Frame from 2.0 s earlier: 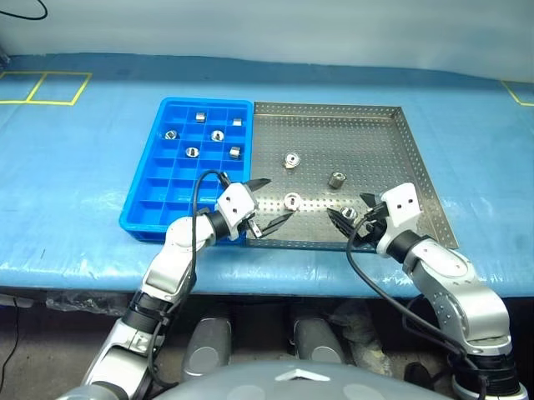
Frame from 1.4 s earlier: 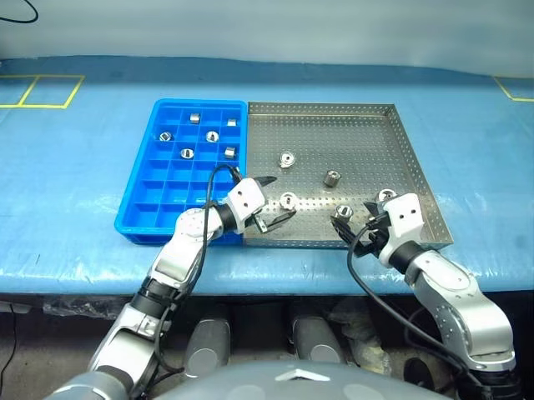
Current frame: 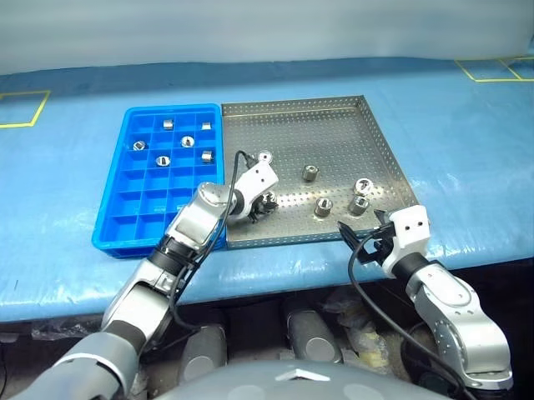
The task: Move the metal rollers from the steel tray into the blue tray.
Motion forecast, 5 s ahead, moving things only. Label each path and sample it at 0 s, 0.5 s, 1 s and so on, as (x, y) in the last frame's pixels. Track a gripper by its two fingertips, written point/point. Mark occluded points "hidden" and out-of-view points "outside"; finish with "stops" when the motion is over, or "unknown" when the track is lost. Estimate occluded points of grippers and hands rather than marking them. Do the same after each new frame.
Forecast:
metal roller: (269, 199) (266, 151) hidden hidden (165, 168) (157, 170) (150, 173) (145, 175) (140, 177) (145, 175) (154, 172)
metal roller: (264, 158) hidden (293, 160) (292, 160) (292, 160) (284, 159) (278, 159) (275, 158) (273, 158) hidden hidden
metal roller: (310, 173) (323, 176) (338, 180) (337, 180) (337, 180) (329, 177) (322, 175) (318, 174) (314, 174) (319, 175) (328, 178)
metal roller: (323, 208) (327, 208) hidden hidden hidden (340, 212) (334, 210) (330, 209) (327, 208) hidden hidden
metal roller: (363, 188) (377, 193) (393, 202) (392, 201) (392, 201) (384, 197) (377, 193) (373, 191) (368, 189) (372, 191) (381, 196)
metal roller: (358, 205) (371, 211) (388, 219) (386, 218) (386, 218) (381, 216) hidden hidden (361, 207) (366, 210) (375, 214)
left gripper: (265, 193)/(277, 205) (222, 140)/(238, 145) (147, 134)/(161, 133) (161, 151)/(184, 150) (178, 118)/(230, 121) (233, 120)/(279, 125) (259, 142)/(290, 143) (261, 148)/(285, 150) (263, 154)/(280, 158) (239, 161)/(257, 164) (202, 174)/(221, 176)
right gripper: (338, 222)/(374, 210) (325, 215)/(359, 202) (305, 211)/(335, 194) (305, 212)/(335, 195) (304, 213)/(334, 195) (306, 214)/(337, 197) (307, 215)/(339, 198) (308, 216)/(341, 200) (309, 218)/(342, 202) (305, 213)/(341, 200) (300, 205)/(338, 196)

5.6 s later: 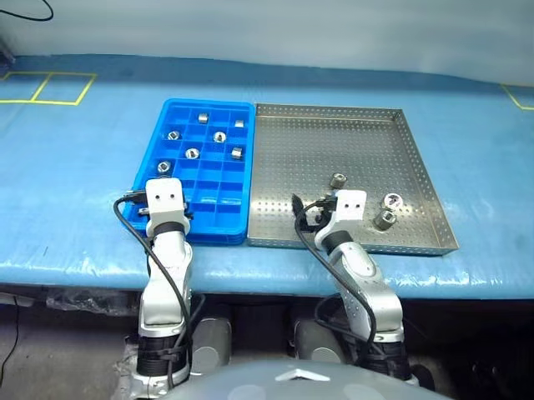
metal roller: (164, 168) (167, 168) (171, 166) (173, 165) (169, 169) (151, 174) (136, 179) (113, 191) (90, 206) (91, 205) (118, 189)
metal roller: hidden hidden (154, 191) hidden (156, 214) (142, 222) (130, 230) (110, 245) (90, 262) (91, 262) (115, 242)
metal roller: (338, 181) hidden hidden hidden (342, 184) (326, 179) (314, 176) (300, 173) hidden hidden (264, 127)
metal roller: hidden hidden hidden hidden (351, 220) (338, 214) (327, 211) (310, 205) (292, 202) (292, 202) (315, 206)
metal roller: (391, 202) (394, 206) (399, 208) (400, 209) hidden hidden (368, 192) (347, 183) (326, 177) (327, 177) (338, 179)
metal roller: (385, 220) (387, 222) (392, 225) (394, 226) hidden (376, 214) (363, 209) (343, 201) (324, 195) (325, 195) (335, 198)
left gripper: (157, 190)/(177, 191) (150, 191)/(170, 192) (146, 191)/(170, 190) (142, 193)/(184, 189) (212, 141)/(263, 148) (275, 144)/(317, 161) (288, 158)/(322, 173) (286, 156)/(319, 163) (274, 156)/(304, 160) (266, 156)/(283, 160) (238, 126)/(255, 126)
right gripper: (294, 194)/(335, 192) (289, 190)/(325, 179) (283, 185)/(315, 165) (288, 183)/(322, 166) (333, 164)/(374, 157) (342, 180)/(384, 173) (351, 190)/(394, 185) (356, 199)/(402, 196) (364, 206)/(410, 204) (365, 200)/(410, 196) (333, 193)/(373, 186)

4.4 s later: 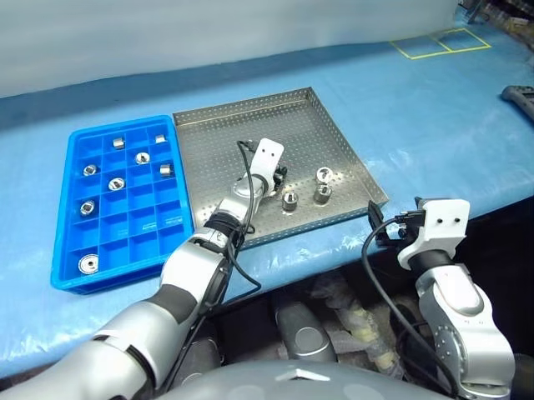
metal roller: (88, 208) (103, 197) (157, 170) (169, 166) (168, 166) (164, 168) (175, 163) (218, 152) (245, 149) (239, 151) (177, 164)
metal roller: (88, 264) (102, 252) (147, 219) (157, 213) (156, 213) (153, 215) hidden (201, 195) (223, 190) (217, 193) (161, 212)
metal roller: hidden (264, 127) hidden hidden hidden (179, 195) hidden (227, 182) (249, 179) (245, 181) (187, 193)
metal roller: (290, 202) (302, 203) (340, 212) hidden hidden (350, 217) (322, 174) (288, 154) (292, 159) (295, 171) hidden
metal roller: (324, 176) (338, 179) hidden (398, 206) (397, 205) (394, 202) hidden (447, 243) (474, 268) (481, 276) hidden
metal roller: (322, 194) (335, 198) hidden (392, 223) (392, 223) hidden hidden (441, 257) (466, 281) (460, 279) (397, 228)
left gripper: (269, 165)/(285, 169) (256, 122)/(273, 123) (197, 147)/(214, 146) (185, 169)/(204, 168) (198, 165)/(218, 170) (241, 154)/(263, 173) (212, 162)/(239, 179) (187, 168)/(218, 179) (190, 167)/(219, 180) (205, 160)/(234, 176) (262, 157)/(284, 178)
right gripper: (370, 201)/(416, 198) (342, 195)/(384, 189) (308, 192)/(344, 181) (297, 194)/(332, 182) (308, 202)/(339, 188) (335, 220)/(357, 205) (305, 175)/(327, 164) (275, 156)/(293, 147) (279, 160)/(296, 148) (292, 171)/(318, 157) (357, 182)/(391, 173)

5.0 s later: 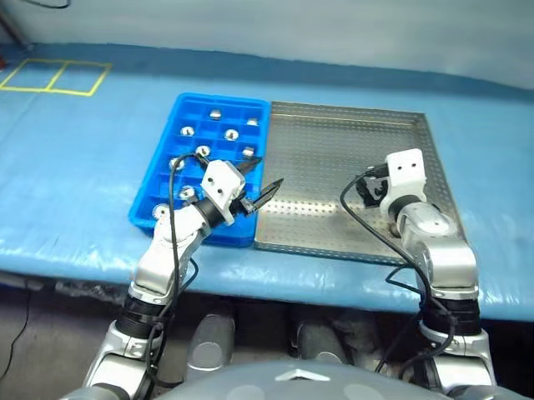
metal roller: (177, 164) (155, 172) stops
metal roller: (161, 212) (143, 221) stops
metal roller: (187, 193) (168, 200) (171, 199) (170, 199) (172, 198) (173, 197) (173, 197) (172, 197) stops
metal roller: hidden (387, 201) (397, 207) (365, 204) (357, 163) (328, 137) (313, 143) (307, 144) (301, 144) (305, 129) (306, 128)
metal roller: (397, 228) hidden (387, 219) (364, 222) (354, 183) (323, 160) (309, 165) (302, 165) (295, 164) (284, 154) (243, 160)
left gripper: (262, 157)/(284, 178) (263, 161)/(285, 181) (260, 166)/(281, 185) (259, 165)/(280, 184) (265, 163)/(289, 184) (289, 161)/(322, 187) (288, 151)/(322, 172) (288, 154)/(316, 171) (287, 157)/(310, 170) (275, 148)/(301, 152) (237, 156)/(258, 155)
right gripper: (357, 182)/(391, 173) (367, 198)/(399, 192) (375, 209)/(400, 202) (357, 208)/(376, 199) (350, 163)/(366, 158) (323, 135)/(336, 131) (309, 141)/(321, 138) (304, 140)/(315, 138) (300, 140)/(310, 138) (306, 129)/(314, 124) (302, 125)/(314, 120)

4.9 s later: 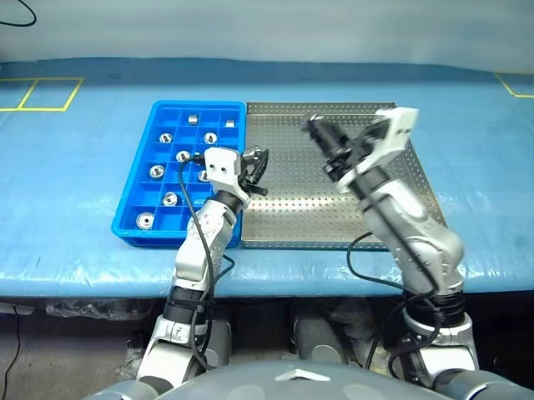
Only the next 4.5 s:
metal roller: (156, 172) (162, 169) (168, 168) (171, 167) (174, 166) (174, 166) (177, 163) (174, 164) (168, 167) (169, 167)
metal roller: (145, 221) (151, 217) (154, 216) (158, 214) (159, 214) (159, 214) (159, 212) (159, 214) stops
metal roller: (169, 199) hidden hidden (184, 194) (185, 193) (186, 193) (189, 192) (186, 193) (180, 196) (182, 195)
metal roller: (204, 176) hidden (214, 174) (216, 174) (219, 173) (219, 173) (222, 173) hidden hidden hidden
metal roller: (312, 126) (284, 137) (271, 146) (253, 172) (248, 176) (237, 194) (236, 198) hidden hidden hidden
metal roller: (252, 155) (209, 178) (203, 194) (201, 205) (203, 206) (204, 208) hidden hidden hidden hidden
left gripper: (246, 152)/(267, 150) (203, 175)/(223, 175) (196, 191)/(214, 191) (194, 201)/(213, 201) (196, 202)/(214, 202) (194, 202)/(218, 202) (177, 183)/(219, 184) (243, 144)/(274, 157) (265, 143)/(298, 171) (262, 153)/(292, 182)
right gripper: (308, 123)/(320, 118) (279, 137)/(290, 129) (267, 148)/(277, 139) (246, 175)/(258, 166) (242, 180)/(254, 171) (228, 198)/(244, 187) (233, 187)/(259, 168) (272, 165)/(302, 146) (305, 187)/(336, 172) (305, 187)/(337, 168)

